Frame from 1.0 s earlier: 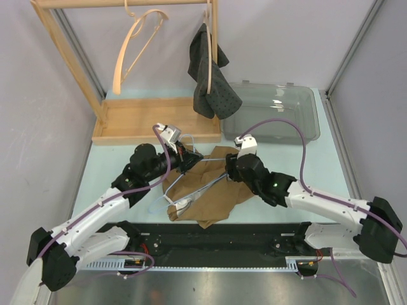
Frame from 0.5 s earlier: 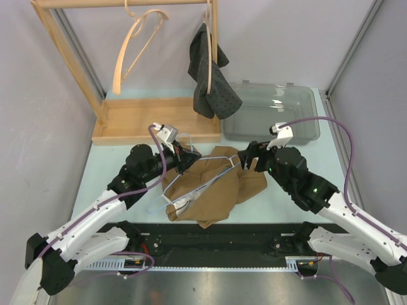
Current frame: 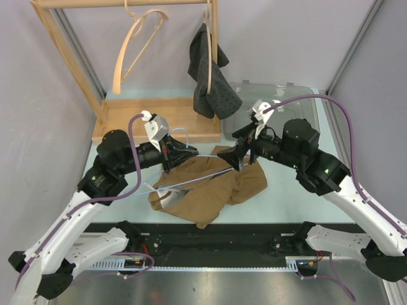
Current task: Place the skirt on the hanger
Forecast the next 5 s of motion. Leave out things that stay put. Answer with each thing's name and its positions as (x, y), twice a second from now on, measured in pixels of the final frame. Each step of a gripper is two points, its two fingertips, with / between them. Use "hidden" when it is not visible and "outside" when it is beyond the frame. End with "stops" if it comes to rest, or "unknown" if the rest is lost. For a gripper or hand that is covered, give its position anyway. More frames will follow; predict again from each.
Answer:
brown skirt: (207, 186) (201, 187) (200, 181) (200, 175) (197, 165) (191, 148) (183, 132) (183, 117) stops
light blue wire hanger: (184, 169) (178, 167) (182, 150) (187, 132) (186, 112) (178, 86) (169, 61) (184, 44) (185, 46) (180, 51) (180, 52)
robot's left gripper: (198, 151)/(198, 151) (192, 152)/(192, 152) (191, 152)/(191, 152) (160, 118)/(176, 132) (88, 124)/(109, 120) (103, 136)/(123, 132) (111, 154)/(130, 150) (118, 158)/(139, 156) (143, 151)/(164, 150) (141, 152)/(163, 151) (120, 156)/(144, 152)
robot's right gripper: (218, 152)/(232, 134) (209, 170)/(213, 148) (205, 168)/(205, 168) (207, 157)/(207, 157) (207, 105)/(207, 105) (188, 85)/(188, 85) (167, 73)/(167, 73) (185, 48)/(185, 48) (187, 49)/(187, 49) (165, 58)/(189, 55) (177, 42)/(211, 39)

